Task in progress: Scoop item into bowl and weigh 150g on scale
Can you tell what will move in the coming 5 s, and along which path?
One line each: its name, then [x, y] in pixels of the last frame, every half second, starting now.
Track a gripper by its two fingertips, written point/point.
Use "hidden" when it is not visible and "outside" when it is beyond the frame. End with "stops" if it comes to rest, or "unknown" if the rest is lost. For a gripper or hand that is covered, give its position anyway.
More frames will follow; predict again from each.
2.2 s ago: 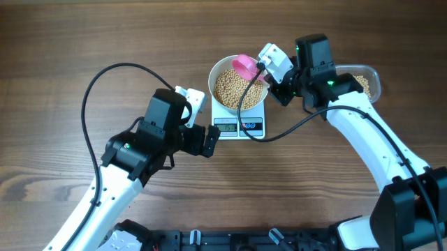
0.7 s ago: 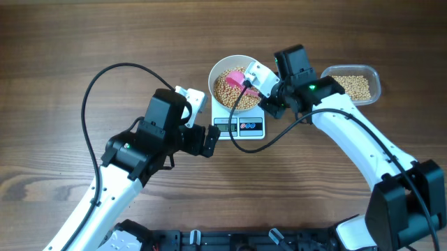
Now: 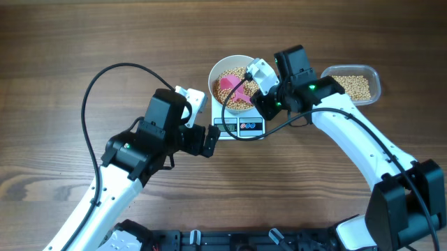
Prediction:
pink plastic scoop: [235, 87] [238, 79] [246, 69] [250, 66] [248, 70] [245, 71] [243, 72] [249, 59] [277, 36] [339, 55] [366, 76]
robot's right gripper: [253, 100]/[253, 100] [258, 88]/[258, 88] [268, 74]/[268, 74] [276, 79]/[276, 79] [268, 78]/[268, 78] [261, 82]/[261, 81] [261, 82]/[261, 82] [261, 78]/[261, 78] [300, 51]/[300, 51] [357, 68]/[357, 68] [384, 88]/[384, 88]

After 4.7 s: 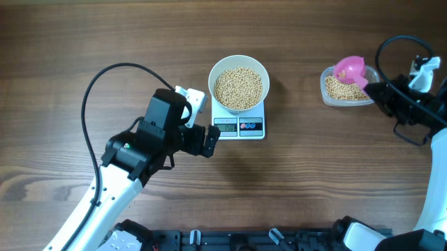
pink plastic scoop: [355, 75] [373, 76] [366, 82] [359, 89] [355, 91] [352, 96] stops
robot's right gripper: [367, 88]/[367, 88] [378, 88]/[378, 88] [360, 92]/[360, 93] [349, 80]/[371, 104] [351, 70]/[369, 95] [355, 68]/[376, 92] [321, 34]/[348, 46] [313, 53]/[341, 68] [312, 58]/[342, 67] [320, 45]/[356, 46] [325, 66]/[364, 63]

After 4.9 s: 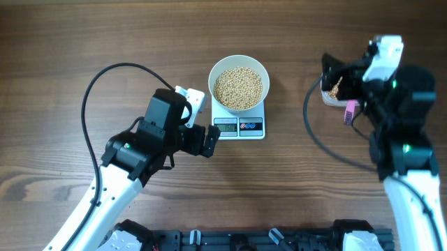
robot's right gripper: [325, 58]/[364, 57] [320, 102]/[360, 95] [321, 119]/[360, 113] [324, 124]/[363, 121] [322, 128]/[360, 127] stops

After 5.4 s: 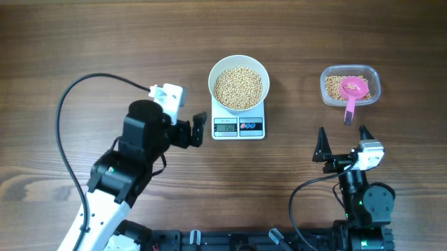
robot's left gripper: [169, 104]/[204, 114] [149, 108]/[187, 116] [125, 117]/[164, 121] [105, 131]/[145, 129] [103, 128]/[142, 126] [102, 126]/[142, 125] [111, 134]/[148, 132] [111, 134]/[148, 132] [113, 134]/[150, 132] stops

